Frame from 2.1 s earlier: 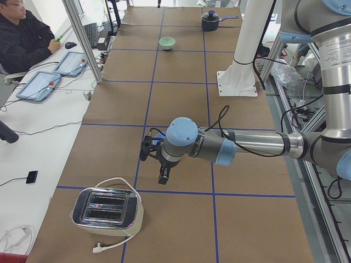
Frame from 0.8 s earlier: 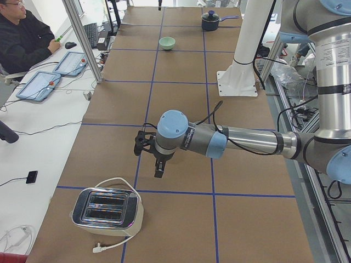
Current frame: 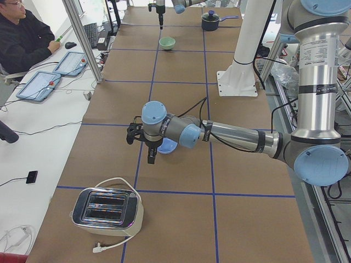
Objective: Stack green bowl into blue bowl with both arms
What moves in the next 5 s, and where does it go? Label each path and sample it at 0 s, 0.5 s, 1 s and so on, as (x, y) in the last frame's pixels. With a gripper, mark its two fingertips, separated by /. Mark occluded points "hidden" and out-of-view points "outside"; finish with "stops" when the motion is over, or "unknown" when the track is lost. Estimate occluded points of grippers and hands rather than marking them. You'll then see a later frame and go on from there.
green bowl: (167, 43) (167, 43) (167, 43) (167, 43) (167, 43) (167, 43) (167, 43) (165, 43) (162, 42) (158, 41) (159, 45)
blue bowl: (165, 144) (165, 144) (165, 144) (165, 144) (165, 144) (165, 144) (165, 144) (163, 138) (159, 122) (154, 106) (159, 94)
robot's left gripper: (152, 161)/(155, 144) (153, 159)/(155, 144) (154, 156)/(156, 141) (155, 153)/(157, 139) (157, 157)/(159, 143) (158, 159)/(161, 145) (158, 156)/(160, 146) (159, 152)/(160, 151) (159, 147)/(159, 147) (154, 119)/(154, 118) (162, 93)/(162, 93)
robot's right gripper: (161, 29)/(160, 25) (161, 33)/(160, 28) (162, 35)/(161, 31) (164, 37)/(163, 33) (167, 39)/(166, 34) (168, 40)/(167, 36) (168, 41)/(167, 38) (167, 40)/(167, 40) (166, 40)/(166, 40) (160, 38)/(160, 38) (157, 39)/(157, 39)

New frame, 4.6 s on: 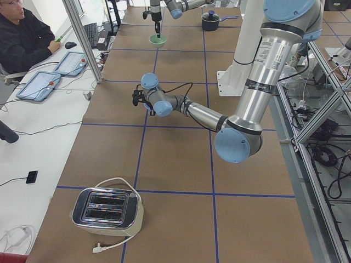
green bowl: (158, 41) (159, 46) (161, 51) (162, 54) (162, 55) (165, 58) (168, 62) (172, 66) (174, 69) (176, 71) (174, 72)
blue bowl: (153, 104) (160, 93) (167, 82) (171, 77) (172, 78) hidden hidden hidden hidden (173, 78) (173, 78)
robot's left gripper: (154, 115)/(154, 114) (164, 91)/(164, 91) (172, 86)/(172, 86) (171, 84)/(171, 84) (173, 85)/(172, 85) (172, 86)/(172, 83) (170, 88)/(170, 78) (156, 107)/(160, 94) (149, 133)/(154, 118) (154, 148)/(160, 132) (158, 154)/(165, 137)
robot's right gripper: (159, 38)/(159, 38) (158, 40)/(158, 40) (162, 47)/(162, 47) (165, 52)/(165, 52) (164, 52)/(164, 52) (163, 52)/(163, 52) (165, 54)/(165, 54) (173, 63)/(173, 63) (177, 67)/(177, 67) (176, 68)/(176, 67) (171, 67)/(171, 66)

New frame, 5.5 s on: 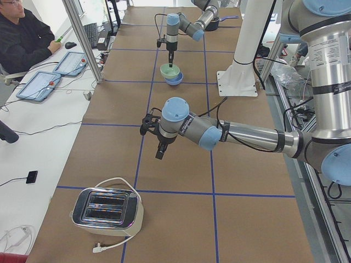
robot's left gripper: (159, 156)/(166, 139) (159, 156)/(165, 139) (159, 156)/(165, 139) (159, 157)/(165, 140) (159, 157)/(165, 140) (158, 157)/(164, 140) (159, 157)/(165, 140) (159, 157)/(165, 140) (158, 159)/(164, 142) (155, 166)/(161, 148) (145, 166)/(152, 148)
robot's right gripper: (170, 67)/(170, 67) (169, 70)/(169, 70) (170, 70)/(170, 70) (171, 70)/(171, 70) (171, 70)/(172, 70) (172, 70)/(172, 70) (172, 70)/(173, 69) (170, 67)/(171, 63) (155, 47)/(156, 43) (147, 26)/(147, 23) (149, 15)/(149, 11)

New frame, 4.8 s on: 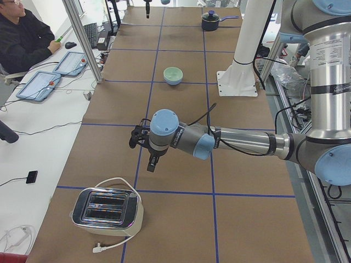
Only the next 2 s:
robot's left gripper: (150, 167)/(156, 149) (139, 164)/(147, 145) stops
robot's right gripper: (148, 17)/(148, 13) (154, 11)/(154, 7) (158, 5)/(159, 1) stops

